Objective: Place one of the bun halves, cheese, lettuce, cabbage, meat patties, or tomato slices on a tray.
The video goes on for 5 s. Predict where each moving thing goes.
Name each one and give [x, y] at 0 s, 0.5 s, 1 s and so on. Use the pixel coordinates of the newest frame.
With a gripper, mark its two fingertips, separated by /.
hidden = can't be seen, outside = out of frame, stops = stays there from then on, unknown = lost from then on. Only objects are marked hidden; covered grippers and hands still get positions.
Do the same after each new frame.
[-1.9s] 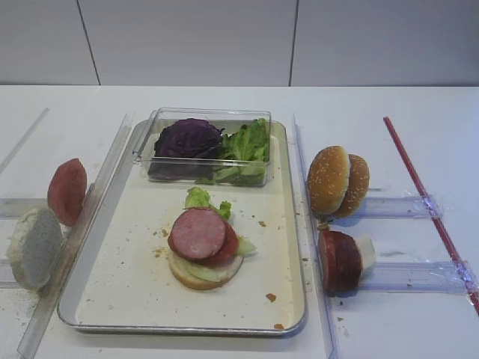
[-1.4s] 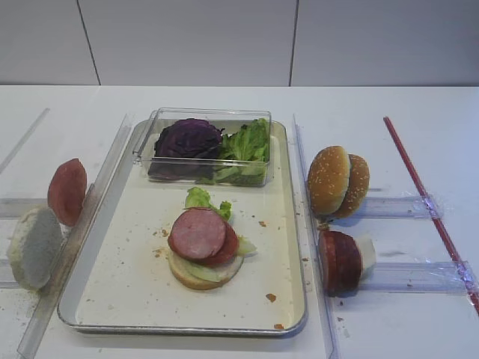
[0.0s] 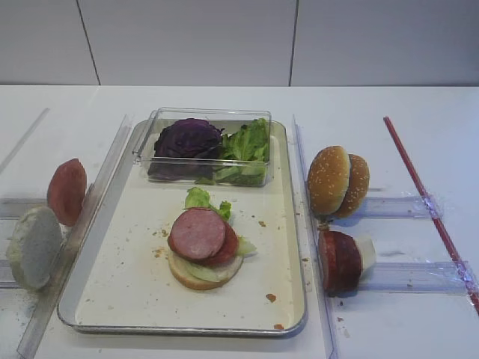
purple cabbage leaf: [189, 142] [189, 142] [189, 142] [189, 142] [189, 142] [188, 141] [185, 140] [186, 130] [188, 118] [173, 112] [166, 140]
robot's left gripper: outside outside [95, 98]/[129, 105] [160, 122]/[190, 129] [175, 132]/[203, 138] [181, 141]/[205, 146] [188, 144]/[196, 146] [192, 138]/[195, 138] [192, 121]/[195, 121] [175, 114]/[178, 114] [146, 122]/[148, 122]

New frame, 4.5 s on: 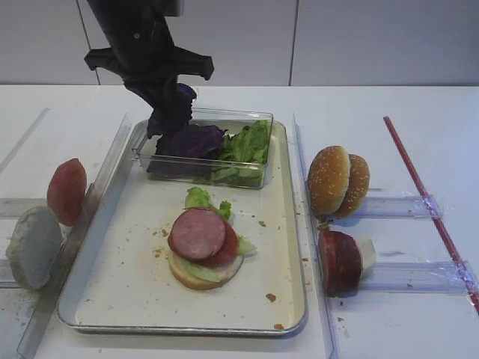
purple cabbage leaf: [172, 112] [166, 142] [159, 171] [191, 207] [204, 214] [205, 217] [212, 226] [214, 229] [209, 228] [209, 230] [211, 232]
robot's left gripper: [175, 114]/[177, 114] [145, 124]/[147, 124] [153, 167]/[156, 168] [195, 211]/[198, 212] [212, 213]/[215, 214] [211, 215]/[215, 217] [199, 219]/[219, 225] [194, 217]/[219, 226] [178, 217]/[205, 227] [171, 220]/[198, 230] [180, 205]/[207, 215]

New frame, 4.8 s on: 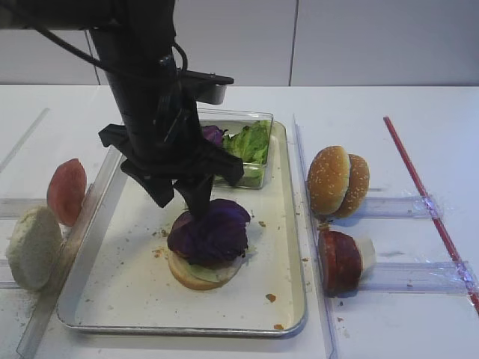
purple cabbage leaf: [210, 232] [211, 232] [211, 233] [213, 234] [216, 236] stops
robot's left gripper: [177, 210]/[204, 220] [180, 198]/[208, 208] [158, 170]/[186, 177] [73, 125]/[103, 129] [2, 94]/[34, 96] outside outside outside outside stops

